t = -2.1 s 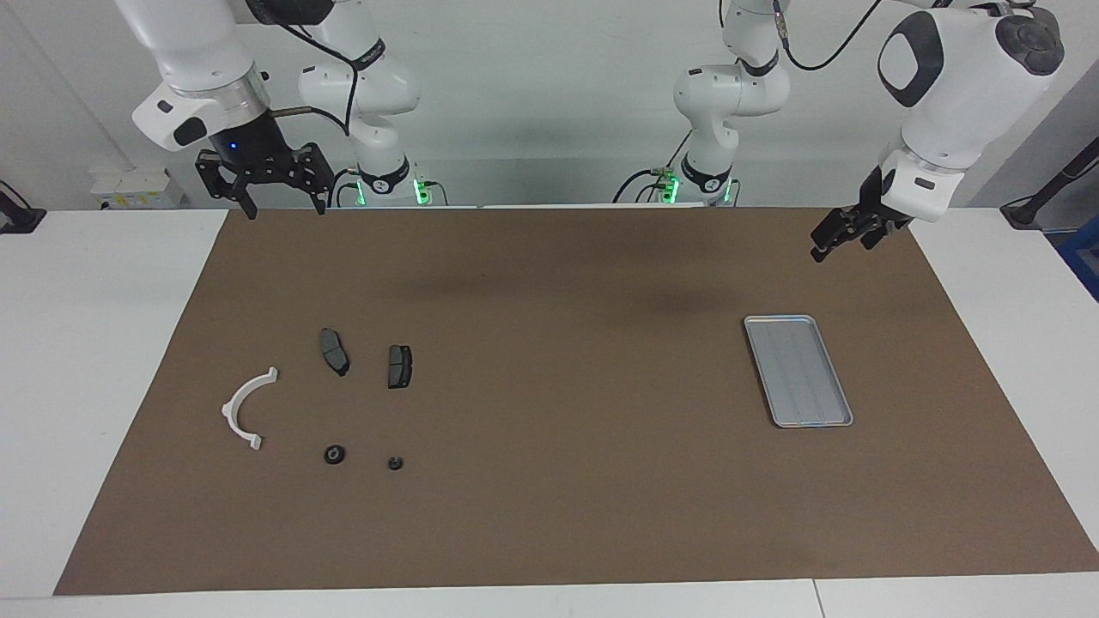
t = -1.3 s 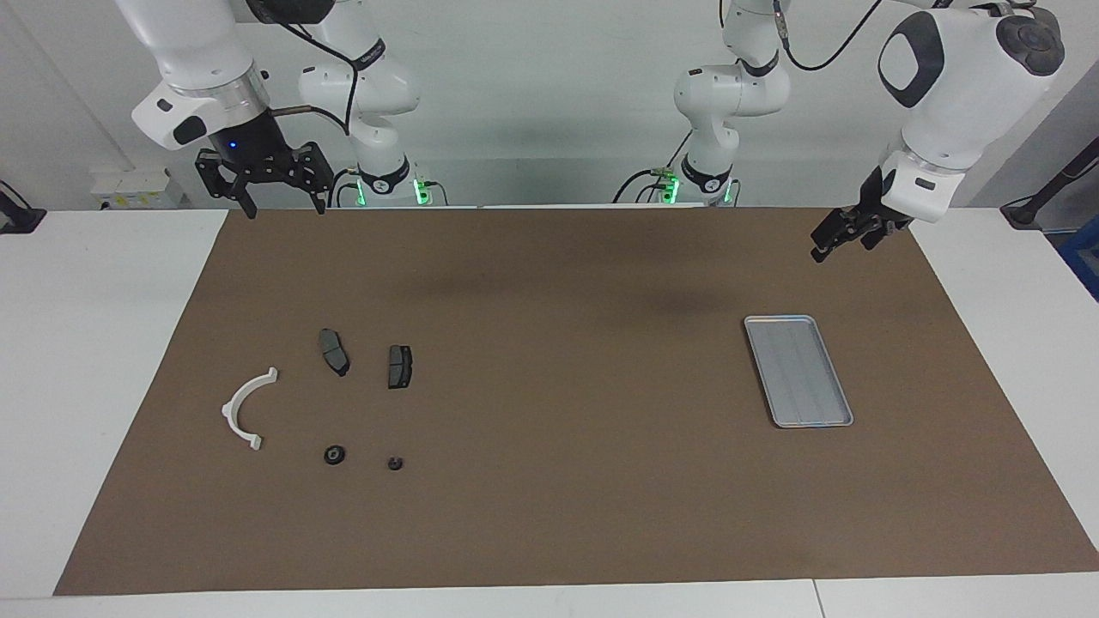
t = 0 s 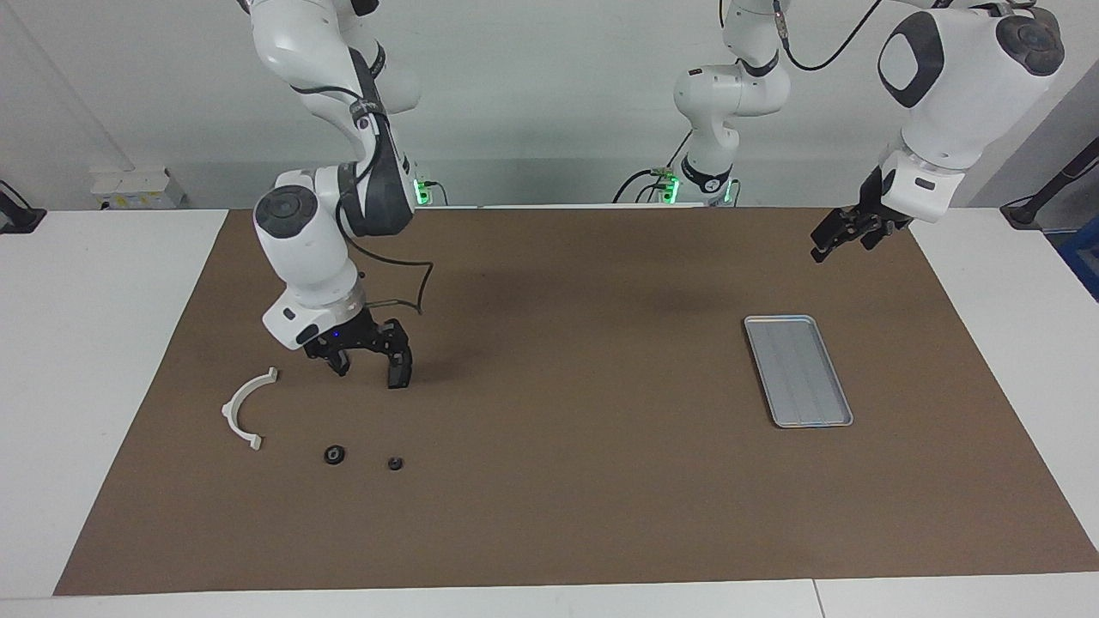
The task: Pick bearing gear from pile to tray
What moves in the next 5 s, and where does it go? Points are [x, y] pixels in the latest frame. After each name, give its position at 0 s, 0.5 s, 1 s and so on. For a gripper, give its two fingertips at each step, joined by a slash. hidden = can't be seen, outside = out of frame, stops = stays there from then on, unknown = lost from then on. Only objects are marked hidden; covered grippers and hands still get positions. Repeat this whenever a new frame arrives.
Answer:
small black bearing gear: [395, 463] [395, 463] [395, 463] [395, 463] [395, 463] [395, 463] [394, 459] [410, 419] [492, 332] [581, 310] [611, 341]
robot's right gripper: [341, 368]/[394, 365] [352, 427]/[404, 426] [364, 448]/[415, 448] [365, 455]/[416, 456] [371, 458]/[412, 460] [380, 462]/[403, 464] [385, 464]/[398, 465] [393, 422]/[406, 423] [490, 321]/[504, 324] [578, 302]/[591, 306] [605, 340]/[616, 344]

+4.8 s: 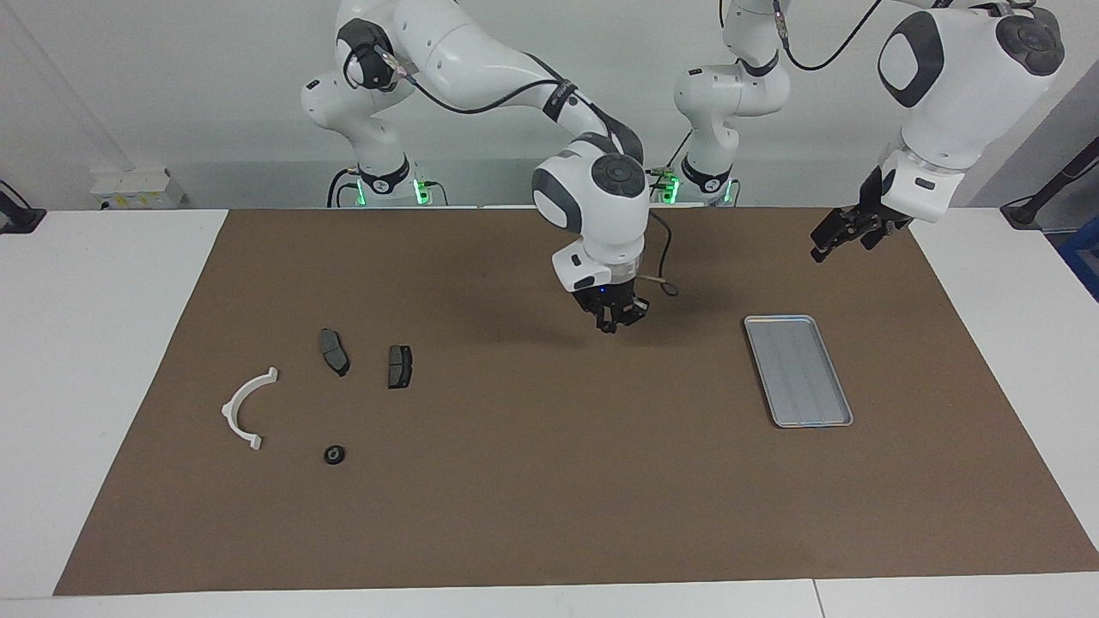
small black bearing gear: [610, 328] [612, 355] [610, 361] stops
robot's left gripper: [820, 257]/[866, 245] [820, 257]/[866, 245] [820, 257]/[866, 245] [796, 260]/[843, 250] [700, 312]/[742, 293] [620, 370]/[659, 348] [608, 379]/[646, 359] [598, 376]/[635, 358] [600, 374]/[624, 363] [606, 372]/[617, 366] [620, 368]/[629, 363]
robot's right gripper: [600, 325]/[611, 329] [609, 360]/[619, 364] [599, 359]/[617, 366] [536, 350]/[584, 367] [404, 384]/[461, 383] [332, 427]/[388, 418] [292, 451]/[347, 441] [303, 462]/[356, 453] [306, 464]/[359, 457] [309, 457]/[360, 451] [318, 459]/[352, 454]

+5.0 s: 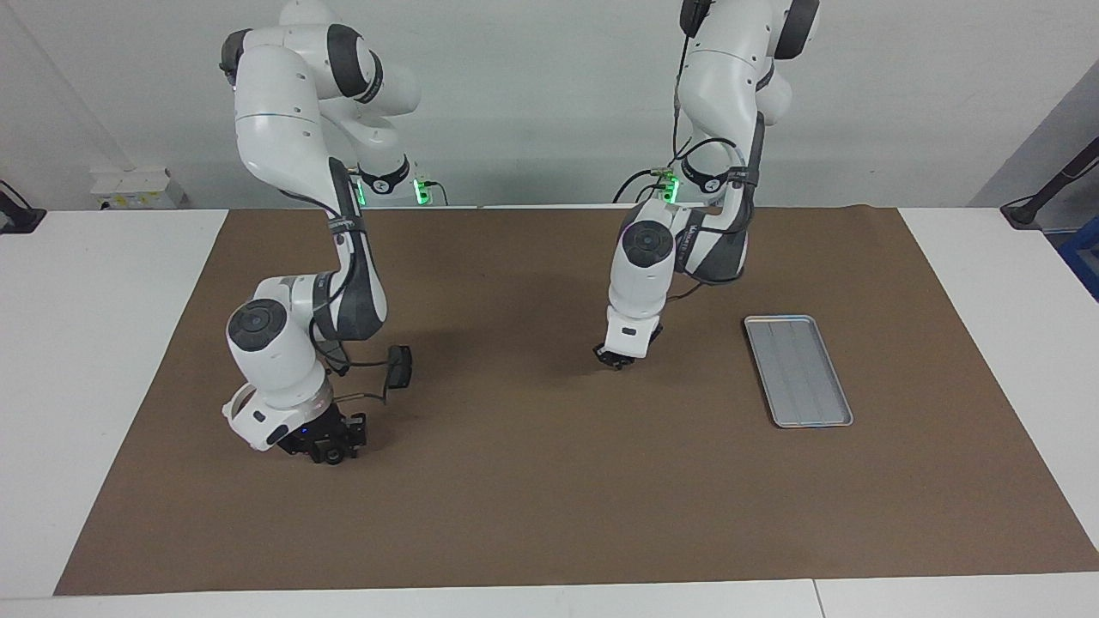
small black bearing gear: [615, 364] [737, 337] [795, 336] [789, 336] stops
larger black bearing gear: [335, 455] [335, 455] [333, 437] [430, 336] [553, 289] [597, 322] [614, 353] [611, 362] stops
robot's left gripper: [618, 368]/[628, 363] [741, 342]/[752, 338] [800, 343]/[811, 342] [789, 341]/[799, 340] [782, 343]/[792, 342] [779, 343]/[789, 342] [778, 343]/[789, 342] [771, 345]/[801, 341] [728, 353]/[762, 344] [617, 370]/[654, 354] [607, 375]/[636, 360]
robot's right gripper: [317, 459]/[352, 454] [324, 459]/[343, 457] [323, 443]/[343, 440] [411, 336]/[432, 337] [545, 286]/[563, 293] [597, 317]/[613, 324] [606, 359]/[621, 365] [590, 362]/[621, 374] [551, 376]/[595, 394] [476, 366]/[526, 380] [385, 356]/[442, 360]

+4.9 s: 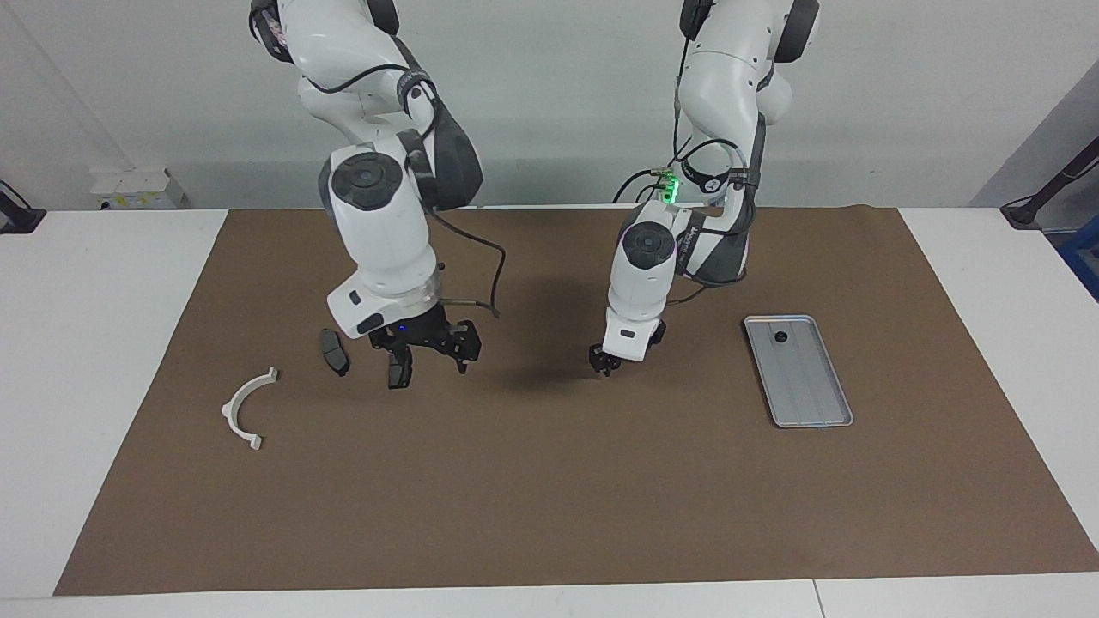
larger black bearing gear: [611, 362] [611, 362] [610, 364] [671, 367] [766, 368] [797, 374] stops
robot's left gripper: [606, 375]/[638, 359] [598, 376]/[624, 362] [605, 373]/[619, 365] [650, 375]/[664, 367] [781, 377]/[797, 372] [798, 383]/[813, 379] [798, 386]/[813, 382] [793, 388]/[811, 383] [806, 356]/[850, 343] [823, 267]/[870, 255] [821, 259]/[869, 248]
robot's right gripper: [404, 361]/[459, 368] [316, 282]/[378, 283] [284, 233]/[349, 227] [260, 214]/[327, 209] [243, 214]/[309, 213] stops

